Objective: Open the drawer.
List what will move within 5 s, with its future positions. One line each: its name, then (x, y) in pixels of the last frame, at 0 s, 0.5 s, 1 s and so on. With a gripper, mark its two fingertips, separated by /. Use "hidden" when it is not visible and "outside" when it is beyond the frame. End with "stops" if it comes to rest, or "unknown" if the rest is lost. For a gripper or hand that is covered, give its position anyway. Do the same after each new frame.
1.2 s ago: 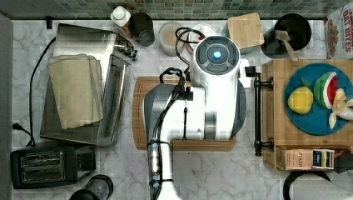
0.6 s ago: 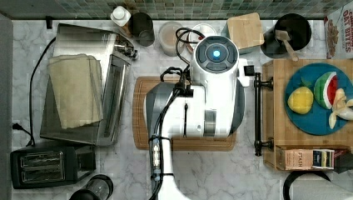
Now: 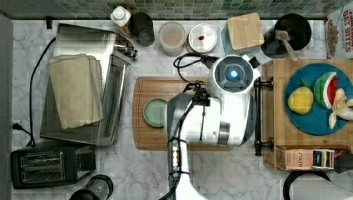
wooden drawer with black handle: (300, 114) (300, 114) (300, 114) (300, 114) (300, 114) (300, 114) (300, 114) (300, 114) (297, 114) (281, 114) (256, 114)
gripper: (233, 94)/(206, 89) (263, 104)/(236, 101) (274, 108)/(248, 105) (271, 105)/(245, 103) (266, 103)/(242, 102) (263, 107)/(239, 105) (261, 110)/(239, 108) (262, 112)/(239, 108) (260, 113)/(238, 108) (243, 114)/(221, 108) (212, 113)/(190, 109)

